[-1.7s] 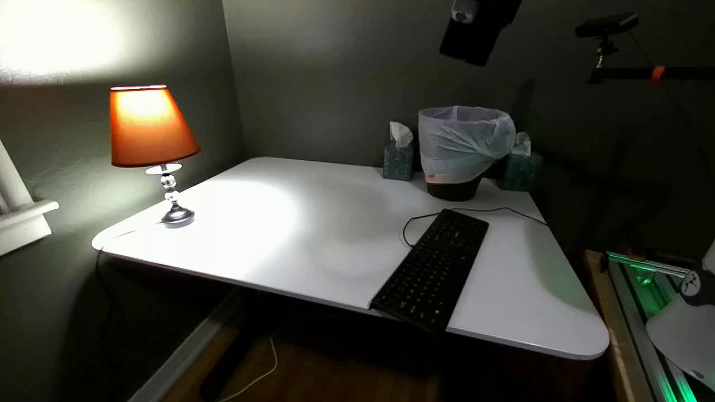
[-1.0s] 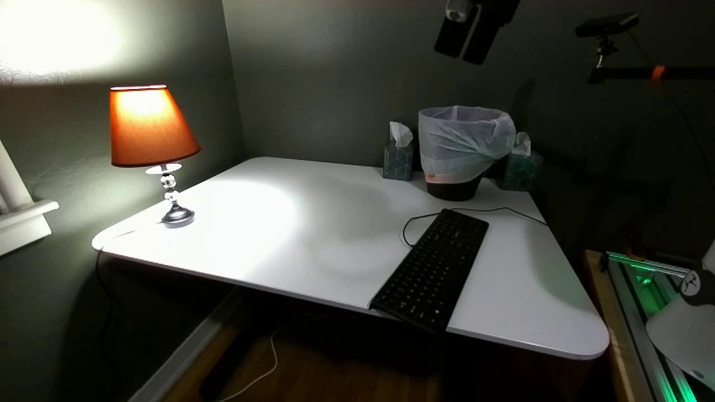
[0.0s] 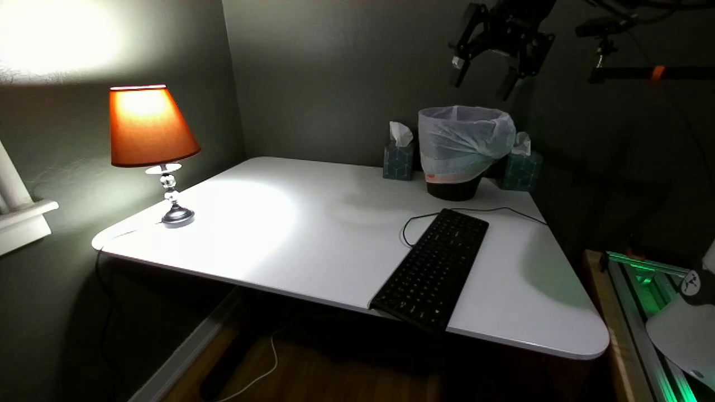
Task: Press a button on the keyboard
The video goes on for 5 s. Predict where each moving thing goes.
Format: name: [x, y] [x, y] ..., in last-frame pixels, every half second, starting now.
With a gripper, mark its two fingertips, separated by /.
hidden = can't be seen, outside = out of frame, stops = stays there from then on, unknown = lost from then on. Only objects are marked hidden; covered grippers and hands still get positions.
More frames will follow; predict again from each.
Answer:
gripper: [498, 99]/[456, 88] [518, 119]/[474, 107] [525, 127]/[481, 115] [525, 131]/[482, 119] [511, 157]/[482, 147] [491, 173]/[486, 171] [488, 188]/[488, 188] [489, 198]/[489, 198] [494, 206]/[493, 206] [496, 214]/[495, 214] [494, 219]/[494, 219]

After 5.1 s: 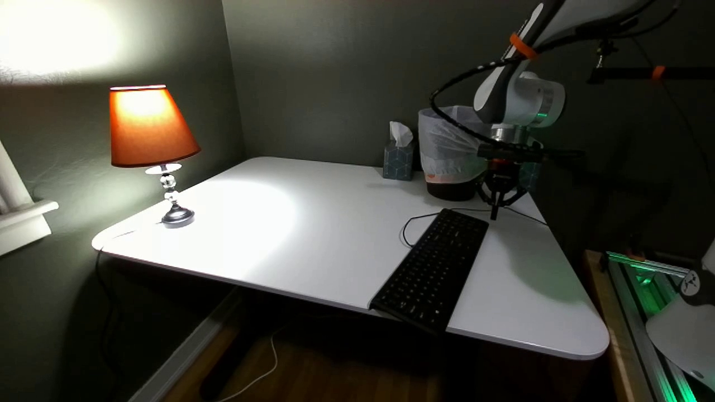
gripper: [494, 220]/[494, 220] [490, 223]/[489, 223] [484, 225]/[483, 225] [481, 227]/[480, 227] [479, 228]/[479, 228] [479, 229]/[479, 229] [479, 229]/[479, 229] [478, 228]/[478, 228] [476, 223]/[474, 222] [485, 216]/[463, 212] [494, 202]/[459, 197]

